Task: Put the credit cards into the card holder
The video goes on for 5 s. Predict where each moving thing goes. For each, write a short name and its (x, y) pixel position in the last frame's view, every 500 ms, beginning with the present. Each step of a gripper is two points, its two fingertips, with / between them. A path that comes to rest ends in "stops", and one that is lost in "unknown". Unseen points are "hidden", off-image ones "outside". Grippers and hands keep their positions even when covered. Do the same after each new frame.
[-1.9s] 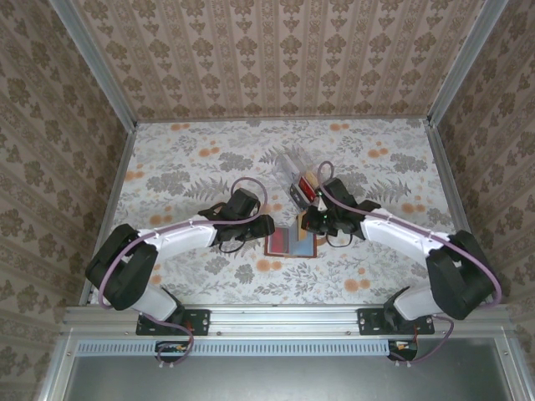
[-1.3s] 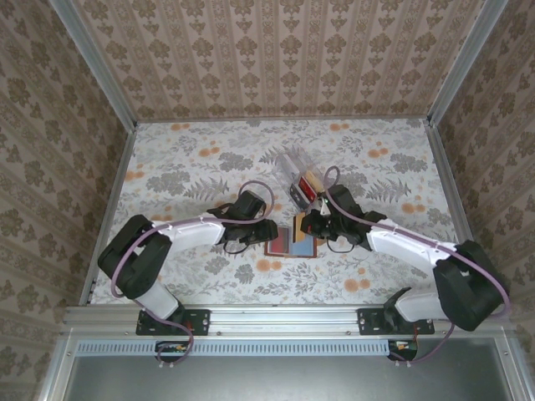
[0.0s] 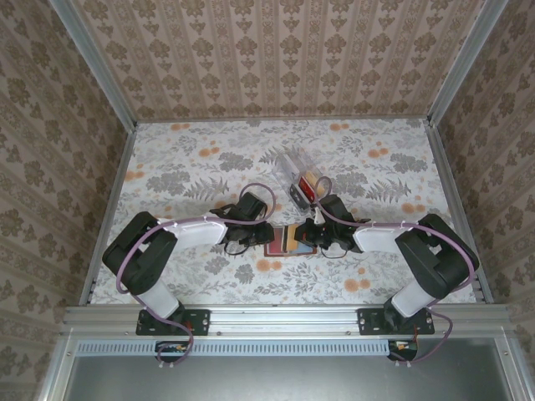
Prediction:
gold card with black stripe: (291, 238) (290, 240) (287, 241) stops
robot's left gripper: (264, 239)/(270, 237) (264, 239)/(271, 238) (264, 239)/(270, 237) (264, 238)/(270, 237) (264, 238)/(271, 237) (265, 238)/(271, 237) (267, 237)/(274, 236) (266, 238)/(272, 236) (266, 238)/(272, 237) (260, 231)/(269, 229) (244, 222)/(256, 218)
robot's right gripper: (293, 238)/(294, 238) (296, 240)/(296, 240) (291, 239)/(292, 239) (284, 239)/(285, 240) (286, 240)/(292, 242) (290, 240)/(297, 243) (289, 243)/(291, 244) (287, 242)/(291, 243) (298, 243)/(306, 245) (296, 198)/(309, 197) (297, 194)/(308, 190)

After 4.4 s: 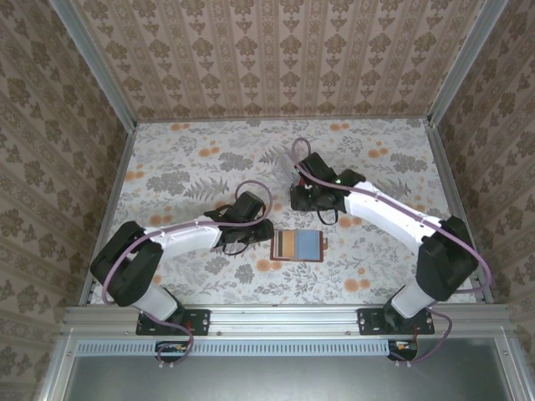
black credit card: hidden (298, 197) hidden hidden hidden hidden (295, 196) (309, 193) (297, 194) (289, 195) (286, 197)
clear plastic card box: (298, 177) (298, 177) (300, 176) (302, 175) (303, 174) (305, 173) stops
robot's left gripper: (261, 234)/(270, 232) (247, 222)/(259, 218) (236, 223)/(249, 218) (233, 224)/(245, 218) (232, 224)/(246, 218) (233, 224)/(246, 218) (234, 225)/(247, 219) (256, 211)/(268, 205) (275, 204)/(283, 198) (280, 198)/(284, 195) (279, 196)/(279, 196)
robot's right gripper: (297, 202)/(310, 202) (298, 195)/(308, 191) (295, 196)/(305, 190) (299, 195)/(307, 188) (302, 192)/(307, 187) (304, 190)/(306, 188) (303, 187)/(304, 187) (313, 190)/(313, 190) (298, 197)/(299, 197) (292, 195)/(293, 195) (292, 196)/(293, 197)

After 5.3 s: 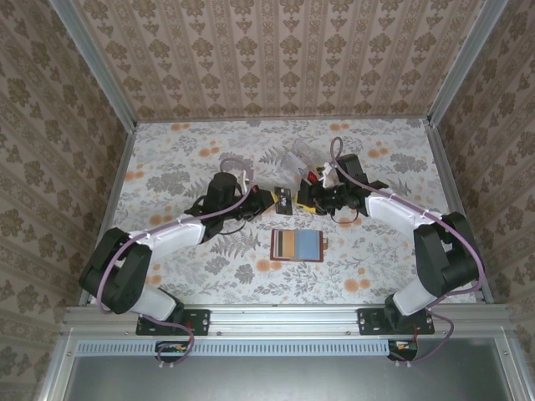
black credit card: (283, 200) (283, 224) (287, 235) (290, 241) (293, 243) (296, 243) (298, 243) stops
robot's left gripper: (276, 200)/(276, 199) (275, 224)/(275, 223) (282, 233)/(282, 233) (286, 239)/(286, 239) (287, 241)/(287, 241) (289, 242)/(289, 242) (291, 243)/(294, 242) (292, 243)/(298, 241) (293, 240)/(300, 239) stops
robot's right gripper: (294, 202)/(300, 206) (301, 232)/(305, 233) (317, 242)/(319, 243) (320, 245)/(322, 246) (319, 246)/(321, 246) (319, 245)/(321, 246) (316, 245)/(318, 245) stops

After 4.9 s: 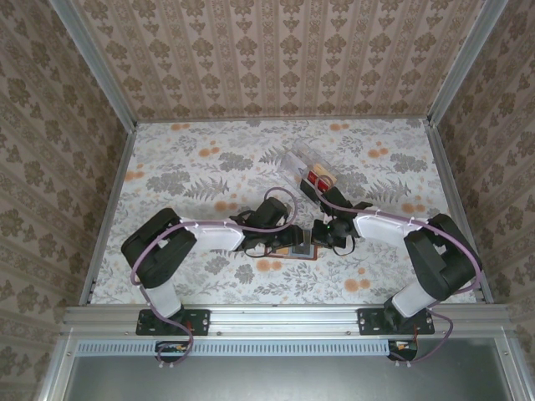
black credit card: (311, 191) (311, 191) (311, 191) (309, 193) (304, 196) (298, 199) (295, 201) stops
clear plastic card box: (308, 173) (308, 173) (308, 173) (306, 174) (303, 178) (300, 182) stops
robot's left gripper: (293, 241)/(301, 239) (288, 237)/(301, 234) (273, 217)/(287, 212) (261, 208)/(277, 202) (259, 207)/(275, 200) (258, 207)/(274, 201) (250, 207)/(268, 200) (241, 211)/(260, 203) (230, 214)/(249, 204) (226, 216)/(245, 205) (225, 218)/(243, 207)
robot's right gripper: (314, 243)/(316, 243) (320, 230)/(327, 232) (330, 183)/(344, 187) (323, 156)/(338, 163) (313, 171)/(325, 179) (318, 178)/(332, 181) (301, 184)/(311, 182) (295, 192)/(305, 189) (290, 199)/(300, 194) (291, 199)/(301, 193) (295, 197)/(304, 192)

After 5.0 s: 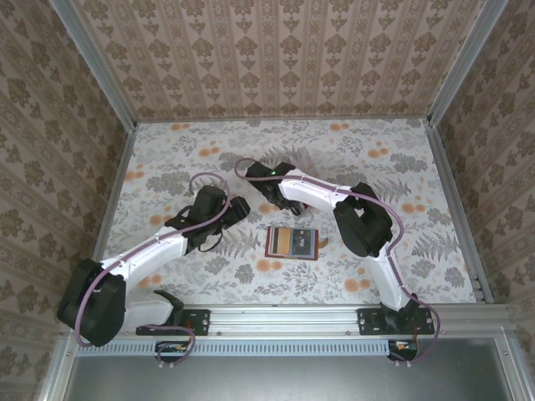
black credit card: (294, 203) (293, 202) (291, 201) (286, 198) (290, 195) (304, 200) (292, 193) (286, 191) (285, 192) (291, 196) (297, 200)
robot's left gripper: (225, 218)/(243, 207) (225, 218)/(243, 207) (225, 219)/(244, 207) (226, 219)/(244, 207) (232, 218)/(249, 207) (253, 207)/(267, 198) (272, 197)/(280, 190) (277, 193)/(282, 188) (278, 192)/(281, 188) (278, 192)/(282, 188) (274, 197)/(281, 191)
robot's right gripper: (295, 197)/(303, 192) (297, 195)/(304, 191) (299, 192)/(302, 190) (298, 193)/(299, 193) (301, 190)/(302, 190) (310, 193)/(311, 193) (298, 189)/(299, 189) (292, 187)/(293, 187) (291, 188)/(291, 189) (288, 191)/(290, 192) (300, 198)/(300, 198)

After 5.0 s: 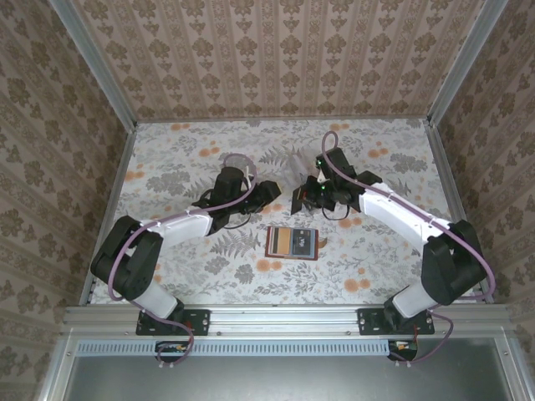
black credit card: (302, 242) (302, 242) (302, 242) (302, 242) (301, 241) (300, 239) (298, 238) (295, 237) (287, 240) stops
black credit card: (297, 200) (313, 222) (313, 231) (313, 233) (311, 232) (309, 231) (305, 230) (301, 232) (300, 233) (311, 223) (301, 233)
robot's left gripper: (274, 197)/(281, 191) (261, 218)/(273, 213) (261, 229)/(274, 225) (262, 234)/(274, 230) (264, 234)/(273, 231) (267, 234)/(274, 231) (268, 234)/(276, 232) (268, 234)/(276, 231) (266, 232)/(275, 229) (259, 229)/(271, 225) (263, 234)/(274, 231)
robot's right gripper: (300, 198)/(301, 198) (320, 222)/(320, 222) (318, 232)/(318, 232) (318, 234)/(318, 234) (316, 234)/(316, 234) (314, 230)/(314, 230) (307, 227)/(307, 227) (304, 229)/(304, 229) (302, 228)/(303, 228) (321, 218)/(322, 219) (303, 234)/(303, 234)

